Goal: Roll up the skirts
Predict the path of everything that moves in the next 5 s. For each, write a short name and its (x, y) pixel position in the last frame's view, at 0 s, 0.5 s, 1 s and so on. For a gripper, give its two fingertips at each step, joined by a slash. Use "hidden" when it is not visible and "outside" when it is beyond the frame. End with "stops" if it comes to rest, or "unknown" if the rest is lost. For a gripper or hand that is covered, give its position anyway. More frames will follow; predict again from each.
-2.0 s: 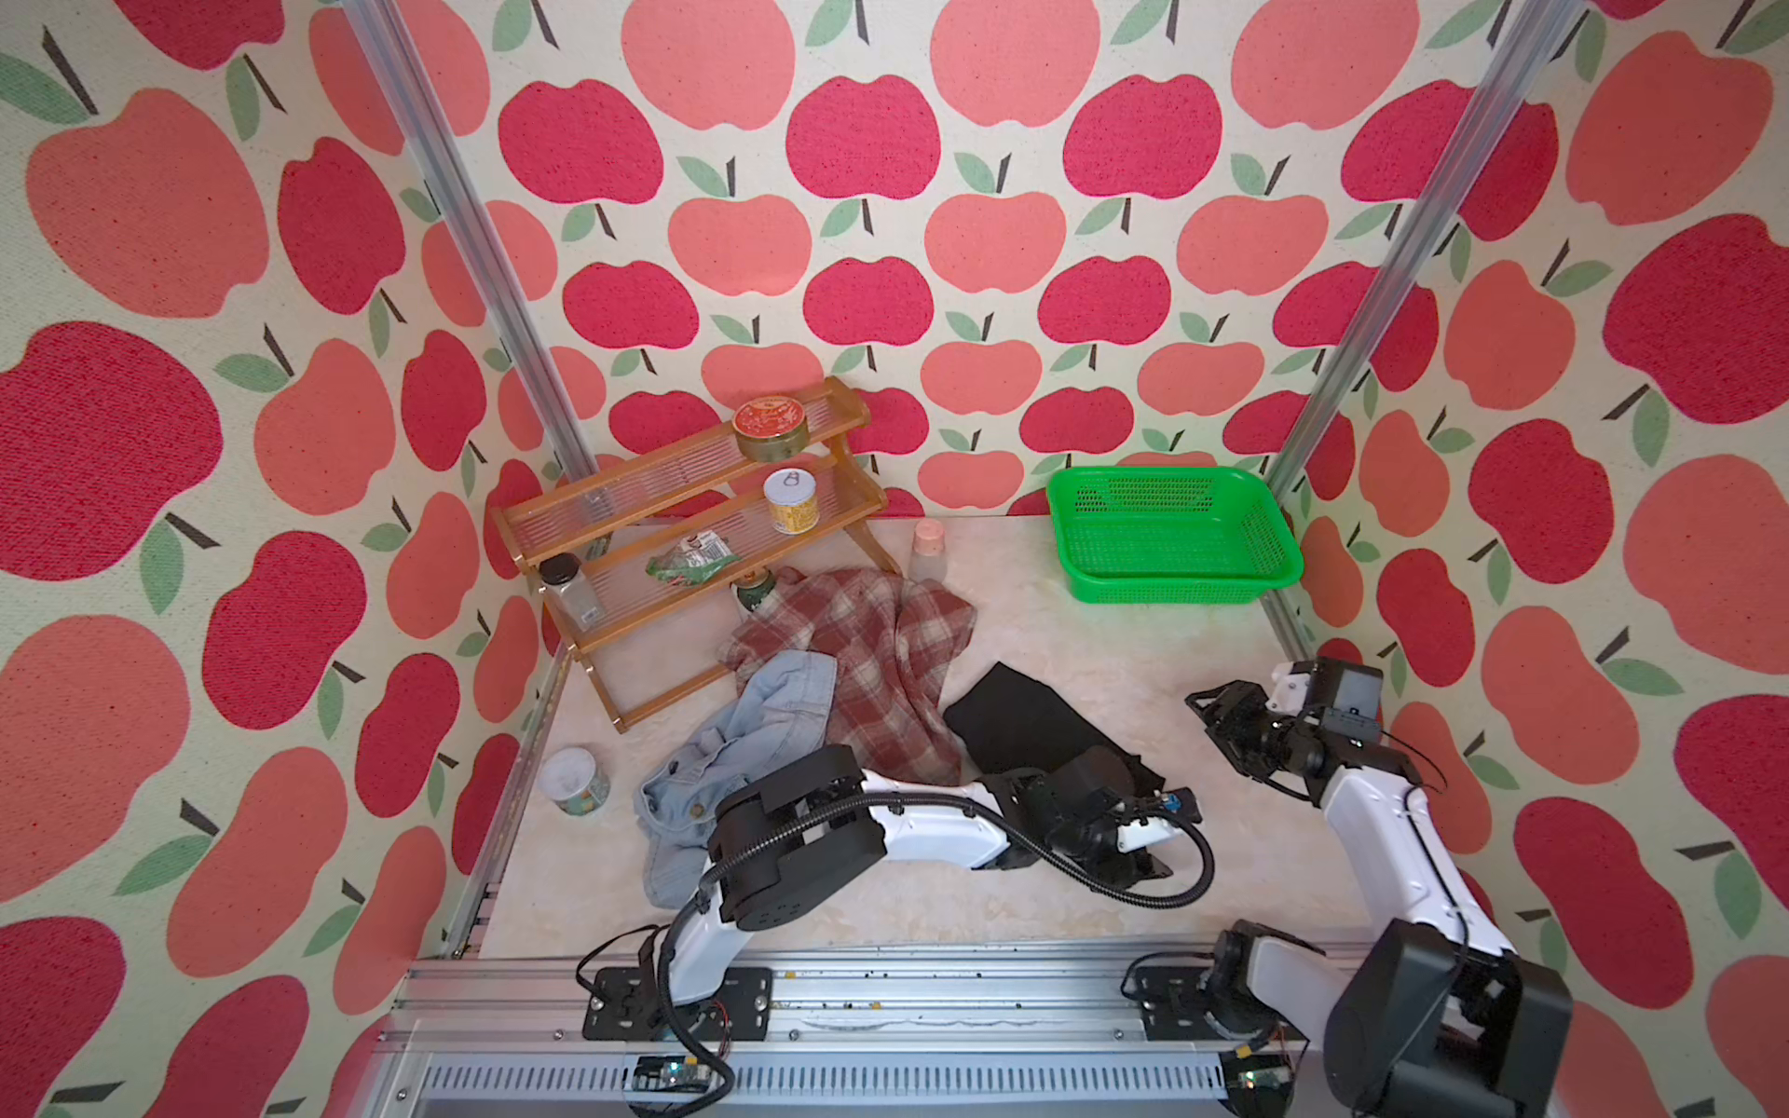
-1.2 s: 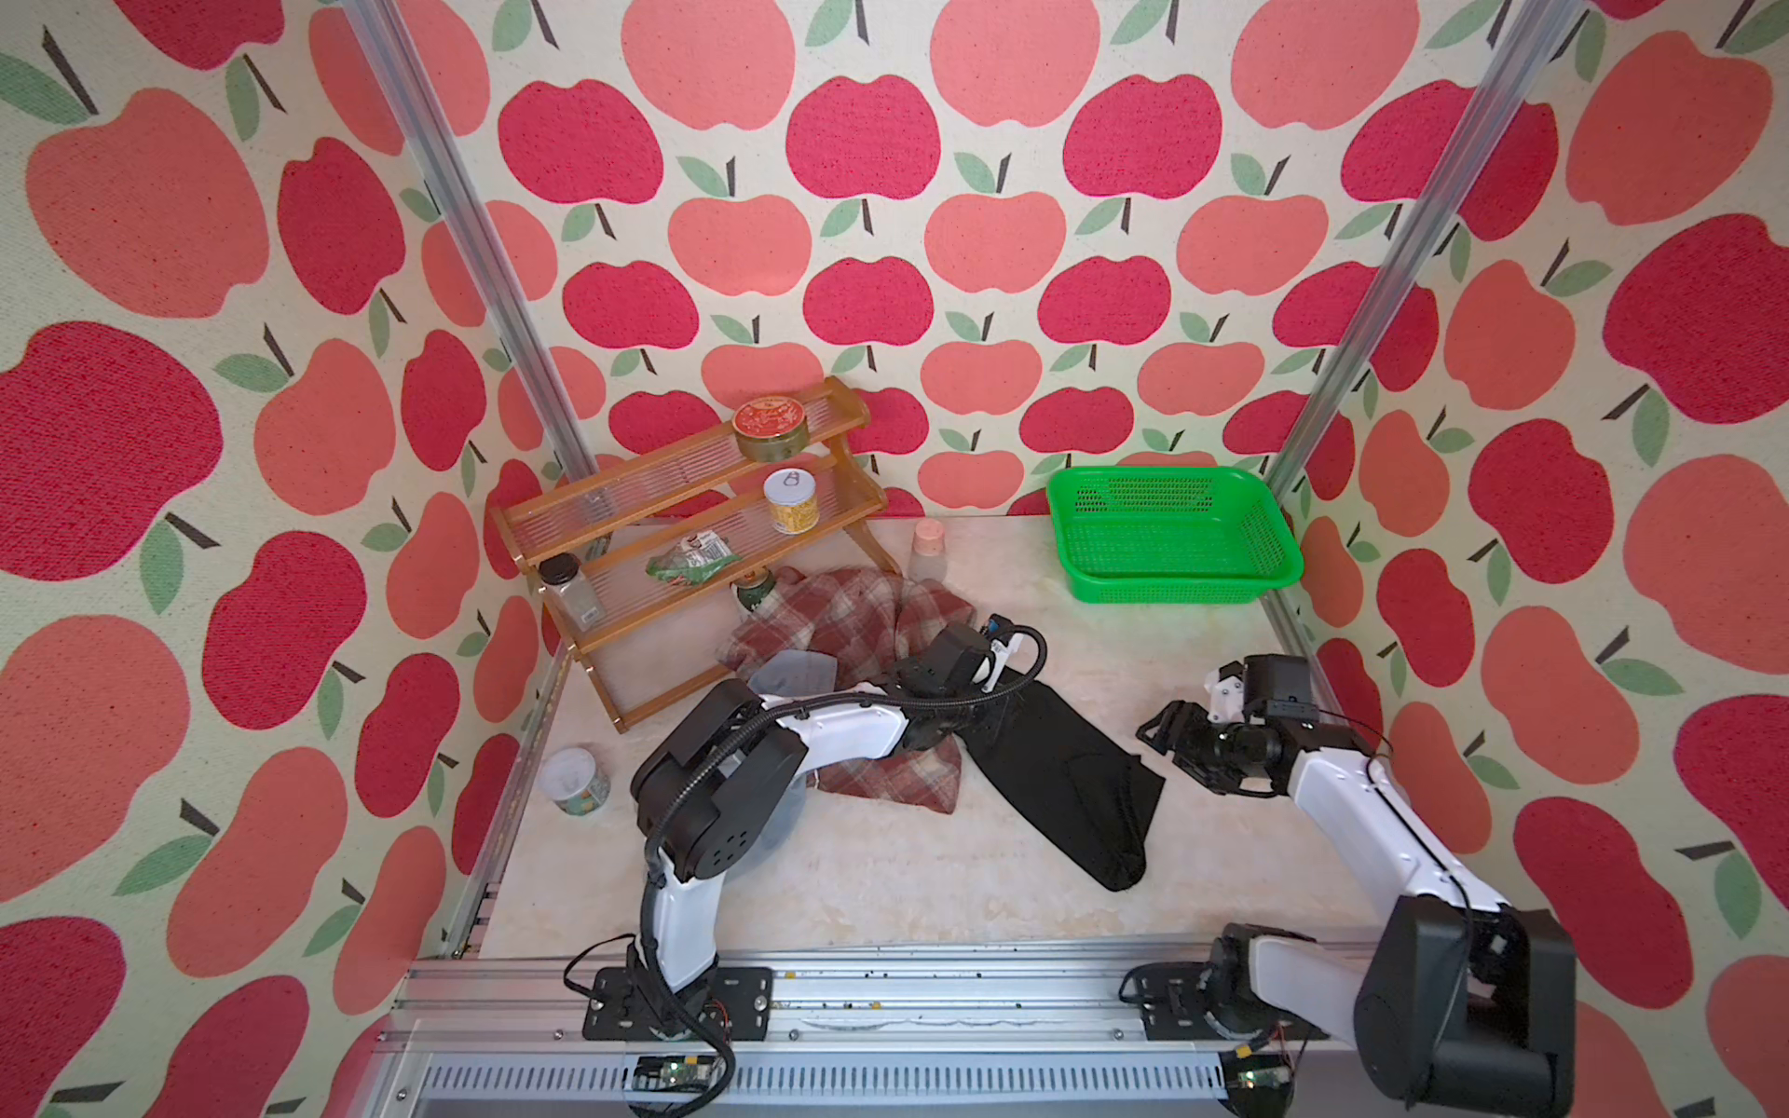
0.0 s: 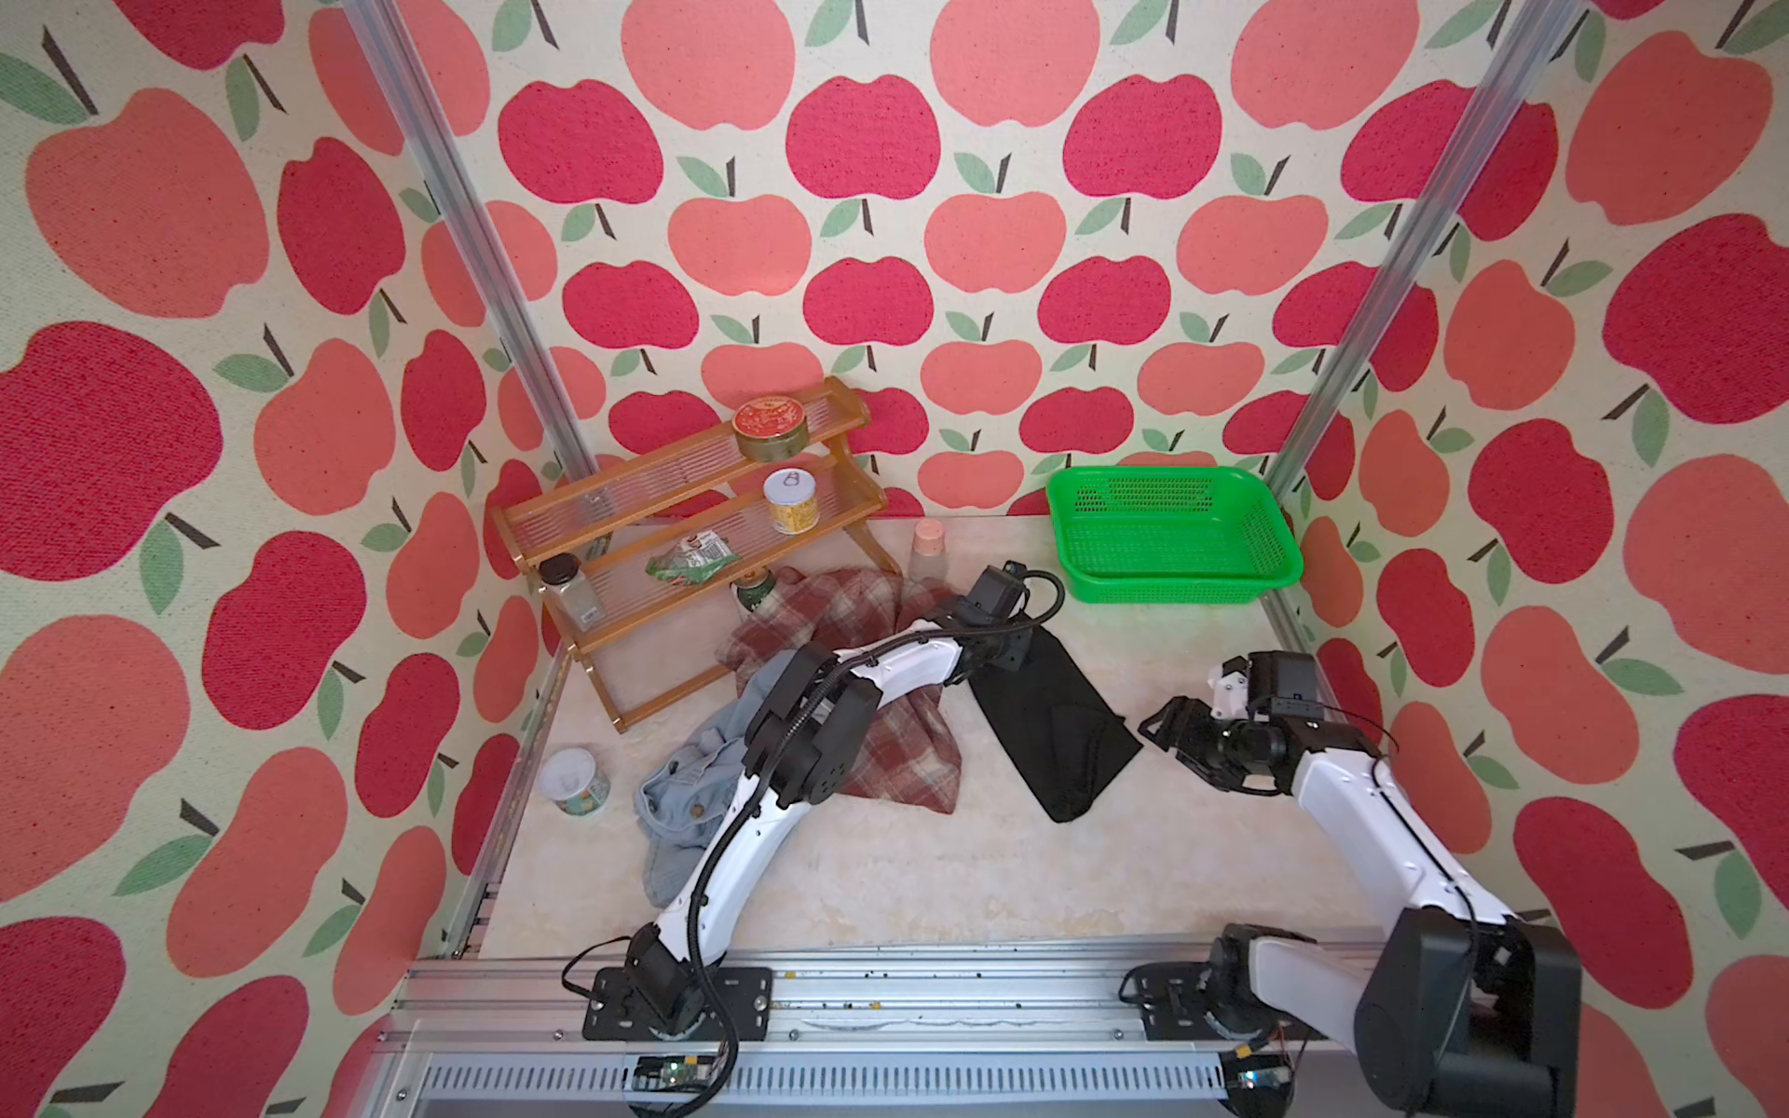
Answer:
robot's left gripper: (1001, 634)/(1026, 643) (1001, 637)/(1026, 655) (1038, 714)/(1043, 719) (1057, 714)/(1074, 731) (1088, 737)/(1099, 748) (1157, 777)/(1173, 802) (1073, 774)/(1080, 813) (1066, 805)/(1061, 841) (1088, 799)/(1082, 833) (1106, 813)/(1106, 815) (1070, 733)/(1071, 735)
robot's right gripper: (1144, 725)/(1179, 750) (1138, 734)/(1171, 760) (1172, 683)/(1197, 708) (1173, 688)/(1201, 715) (1176, 687)/(1204, 716) (1215, 687)/(1242, 718) (1216, 690)/(1239, 724) (1213, 685)/(1235, 719) (1211, 689)/(1233, 723) (1209, 692)/(1231, 727) (1195, 696)/(1217, 729)

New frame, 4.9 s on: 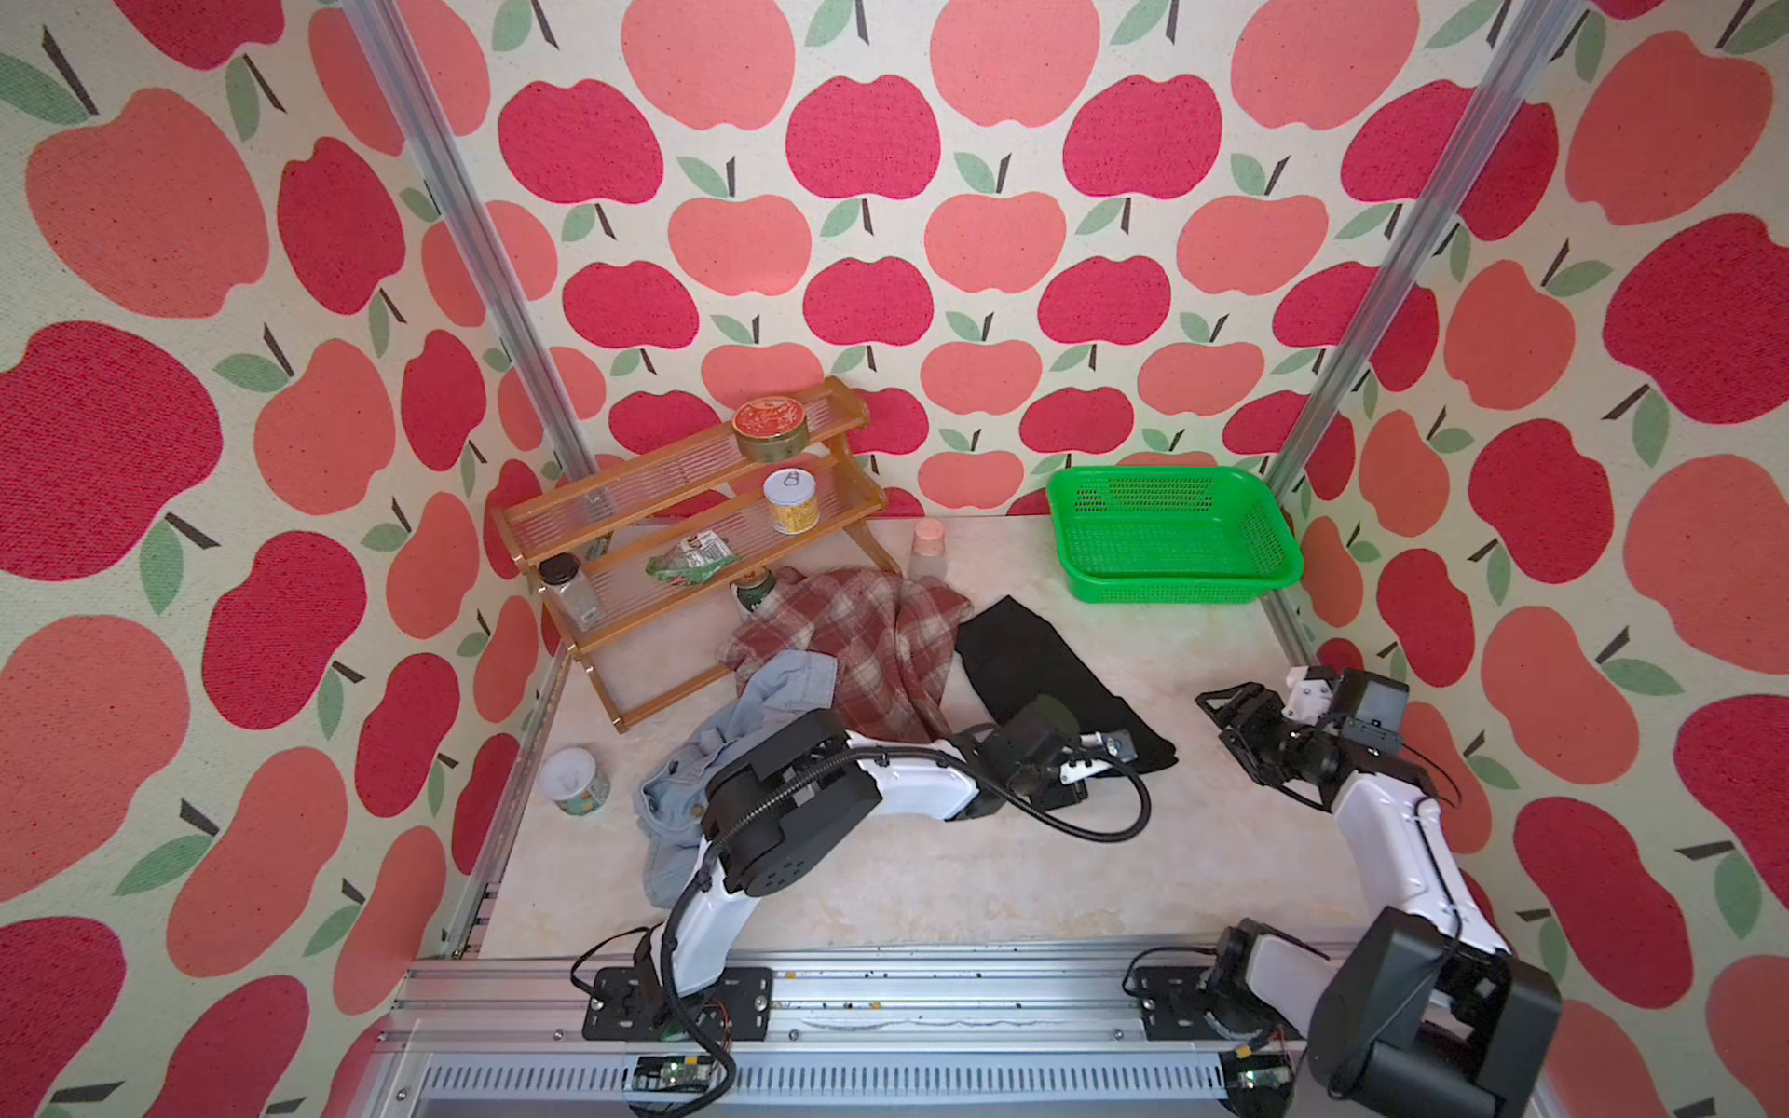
robot's left gripper: (1084, 760)/(1085, 762) (1037, 715)/(1038, 716) (1016, 726)/(1018, 727) (1012, 727)/(1014, 728) (1002, 719)/(1027, 728) (1022, 697)/(1048, 731) (1067, 750)/(1079, 806) (1065, 744)/(1076, 797) (1066, 726)/(1080, 769) (1069, 751)/(1070, 755) (1072, 745)/(1073, 748)
robot's right gripper: (1203, 696)/(1225, 730) (1154, 700)/(1179, 728) (1127, 728)/(1151, 757) (1101, 706)/(1121, 729) (1099, 701)/(1103, 707) (1104, 704)/(1106, 706) (1106, 700)/(1108, 702) (1106, 701)/(1109, 703) (1110, 700)/(1112, 702) (1117, 703)/(1120, 708) (1131, 685)/(1152, 715)

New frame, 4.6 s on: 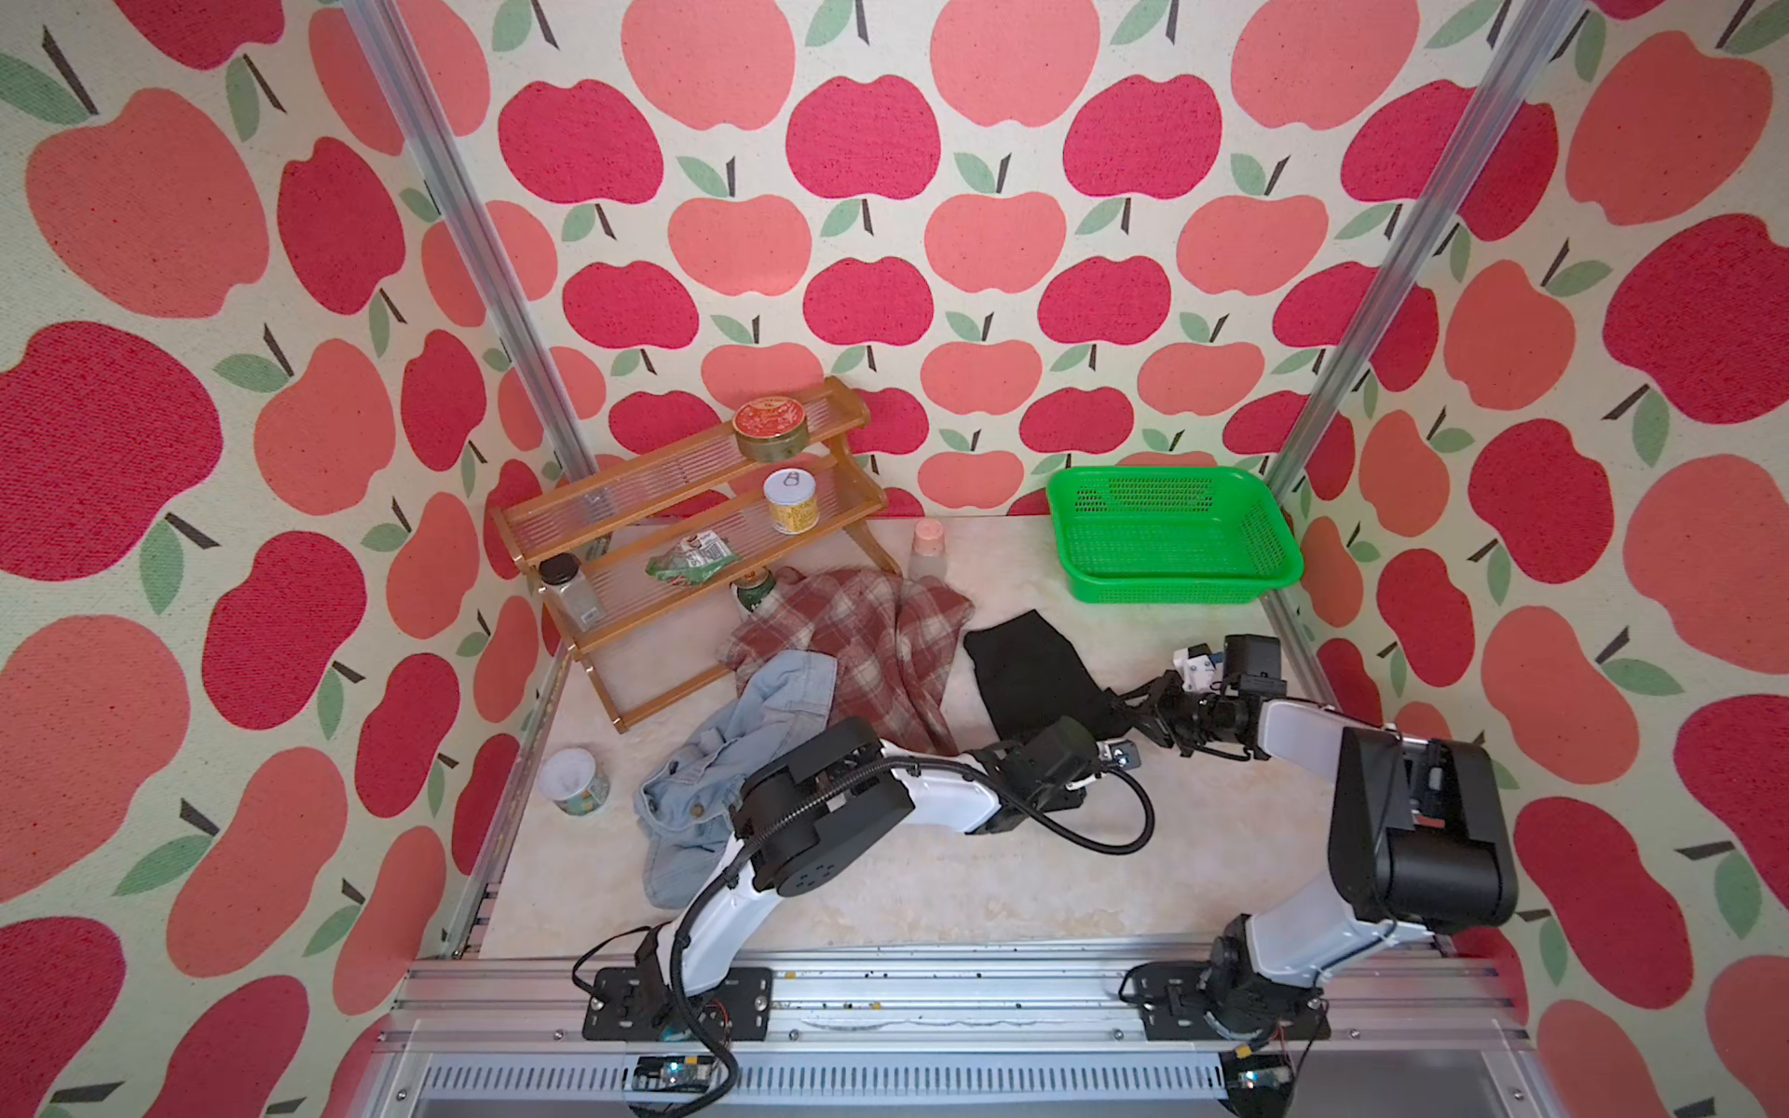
robot's left gripper: (1069, 751)/(1070, 754) (1072, 741)/(1073, 744) (1071, 744)/(1073, 746) (1076, 736)/(1078, 737) (1073, 719)/(1075, 718) (1074, 716)/(1077, 715) (1030, 679)/(1060, 692) (1084, 730)/(1090, 784) (1067, 718)/(1070, 767) (1070, 723)/(1070, 733) (1070, 732)/(1072, 738)
robot's right gripper: (1118, 700)/(1126, 711) (1132, 695)/(1153, 724) (1121, 712)/(1138, 741) (1103, 707)/(1113, 727) (1087, 692)/(1097, 711) (1085, 694)/(1090, 704) (1090, 699)/(1093, 703) (1093, 704)/(1095, 708) (1102, 707)/(1104, 712) (1109, 701)/(1111, 706) (1121, 679)/(1138, 710)

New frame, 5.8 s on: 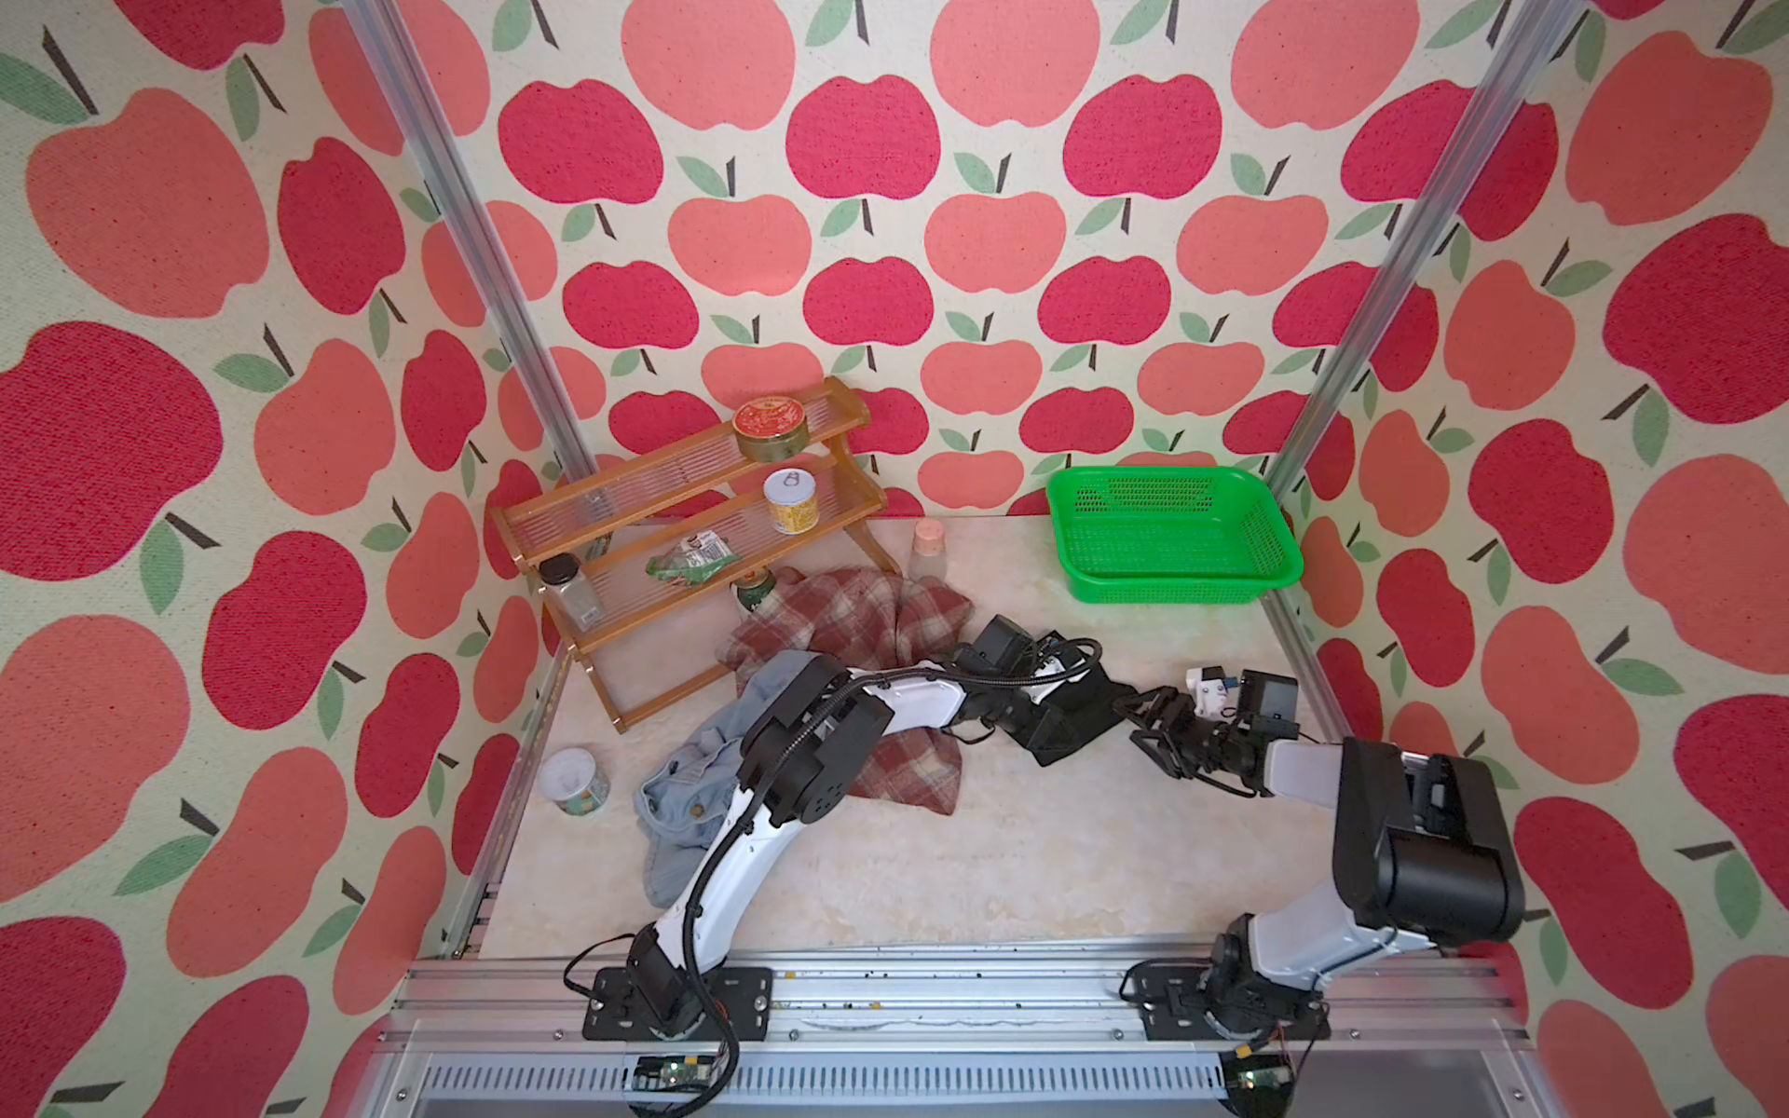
robot's left gripper: (1077, 743)/(1080, 745) (1072, 724)/(1075, 725) (1079, 721)/(1085, 721) (1030, 670)/(1076, 697) (1087, 709)/(1101, 782) (1084, 710)/(1093, 778) (1081, 722)/(1082, 733) (1073, 719)/(1076, 728) stops
robot's right gripper: (1120, 703)/(1137, 733) (1100, 689)/(1113, 712) (1094, 689)/(1100, 699) (1099, 697)/(1102, 701) (1103, 701)/(1106, 706) (1105, 701)/(1108, 706) (1109, 701)/(1112, 706) (1133, 673)/(1150, 703) (1120, 701)/(1137, 734) (1096, 681)/(1110, 707) (1083, 676)/(1093, 696)

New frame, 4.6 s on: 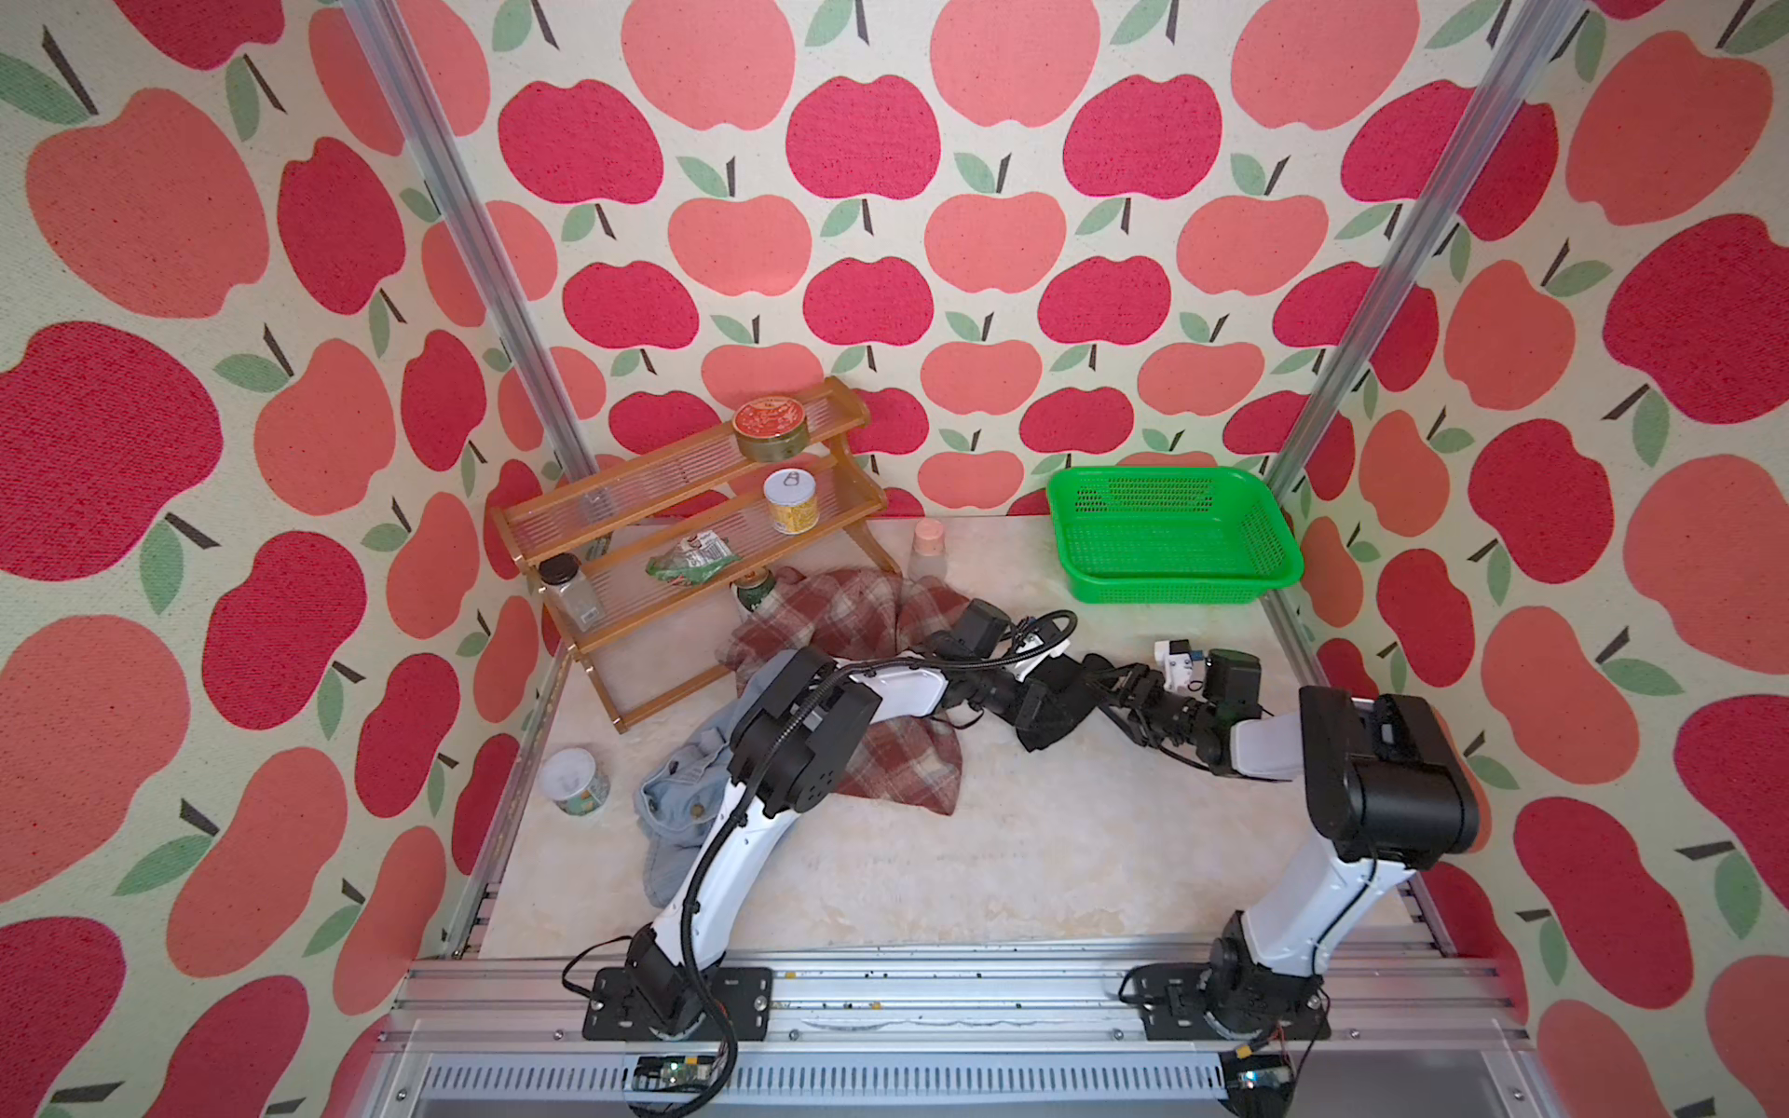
robot's left gripper: (1068, 719)/(1073, 721) (1061, 719)/(1066, 719) (1030, 693)/(1058, 705) (1088, 702)/(1106, 778) (1070, 704)/(1077, 767) (1076, 723)/(1078, 737) (1064, 717)/(1070, 728) stops
robot's right gripper: (1092, 678)/(1104, 702) (1083, 677)/(1092, 695) (1087, 687)/(1090, 692) (1089, 695)/(1092, 700) (1092, 700)/(1095, 705) (1106, 691)/(1117, 711) (1123, 689)/(1138, 723) (1101, 693)/(1116, 724) (1087, 685)/(1100, 711) (1081, 682)/(1094, 707) (1065, 687)/(1078, 708)

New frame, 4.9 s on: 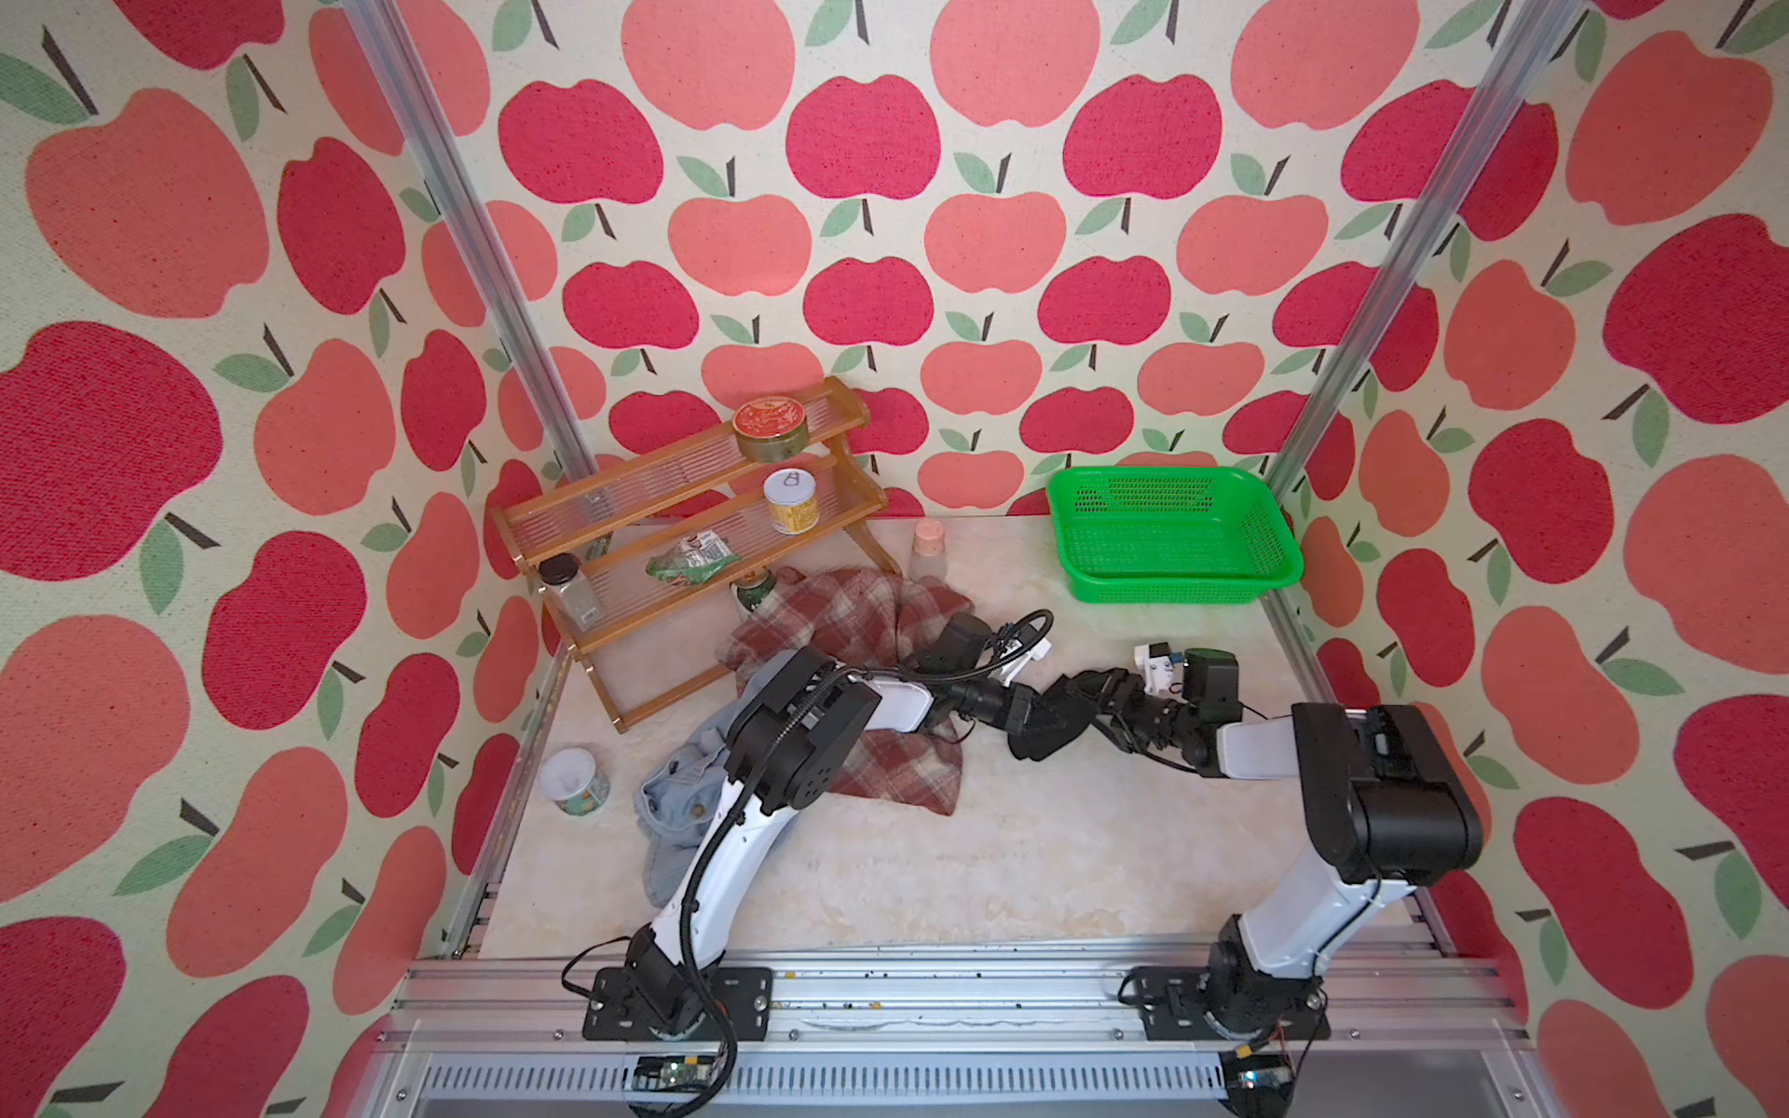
black skirt: (1059, 716) (1051, 707) (1057, 690) (1089, 561) (1103, 522) (1083, 533) (1081, 540) (1079, 546) stops
robot's left gripper: (1059, 723)/(1066, 725) (1055, 718)/(1062, 719) (1024, 686)/(1052, 697) (970, 645)/(1010, 672) (946, 706)/(988, 735) (936, 721)/(978, 750) (929, 729)/(972, 759) (931, 733)/(973, 762) (933, 734)/(975, 764) (932, 735)/(975, 764) (907, 692)/(957, 719)
robot's right gripper: (1072, 686)/(1087, 711) (1058, 688)/(1065, 699) (1066, 667)/(1072, 674) (1085, 502)/(1093, 505) (1106, 506)/(1114, 508) (1081, 526)/(1090, 525) (1096, 520)/(1106, 518) (1075, 543)/(1084, 541) (1046, 544)/(1096, 542) (1048, 533)/(1098, 532) (1056, 499)/(1100, 499)

